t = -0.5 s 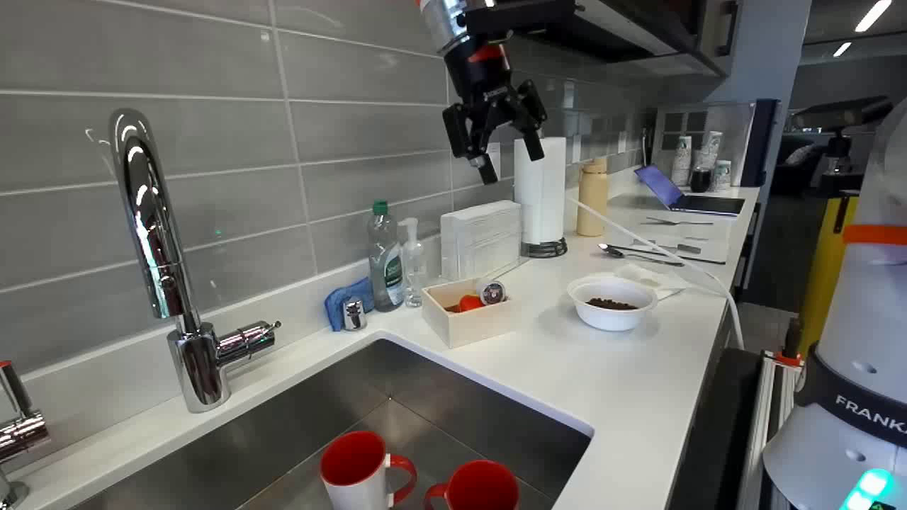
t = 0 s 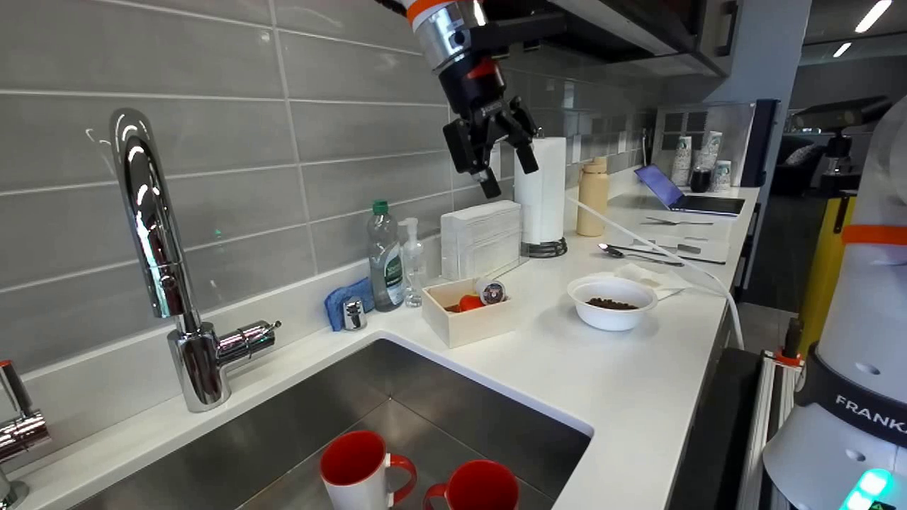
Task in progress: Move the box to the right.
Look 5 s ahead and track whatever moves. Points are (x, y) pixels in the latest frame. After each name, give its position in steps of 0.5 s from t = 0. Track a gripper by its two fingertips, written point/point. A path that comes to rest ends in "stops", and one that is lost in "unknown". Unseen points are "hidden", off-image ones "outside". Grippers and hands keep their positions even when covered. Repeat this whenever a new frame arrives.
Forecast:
light wooden box with coffee pods: (469, 312) (469, 312) (469, 312) (469, 312) (469, 312) (469, 312) (466, 307) (493, 306) (518, 300) (533, 293) (539, 280)
gripper: (532, 171)/(498, 195) (499, 223)/(485, 245) (477, 274)/(478, 299) (469, 291)/(473, 316) (459, 304)/(461, 331) (459, 323)/(460, 341) (458, 329)/(458, 334) (475, 327)/(475, 328) (500, 318)/(499, 318) (508, 306)/(507, 307) (510, 285)/(509, 286)

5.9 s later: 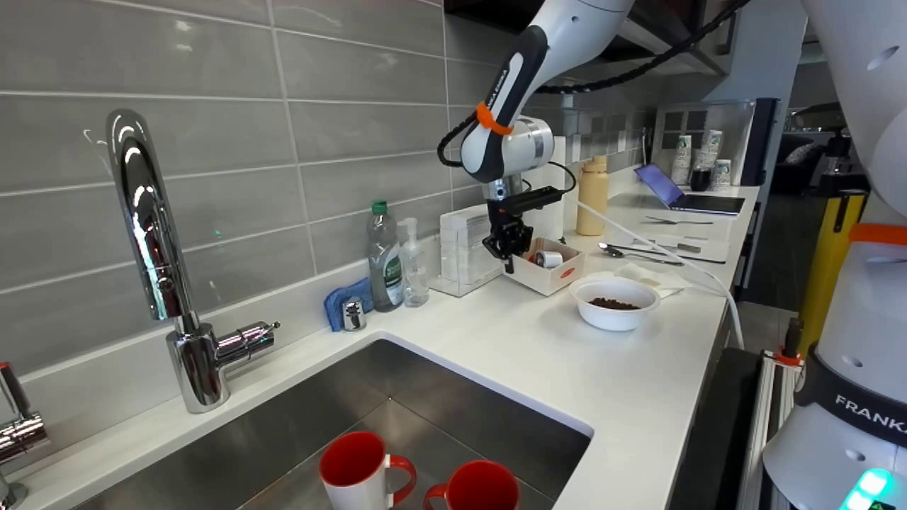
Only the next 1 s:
gripper: (515, 270)/(514, 271) (519, 262)/(502, 269) (519, 225)/(492, 236)

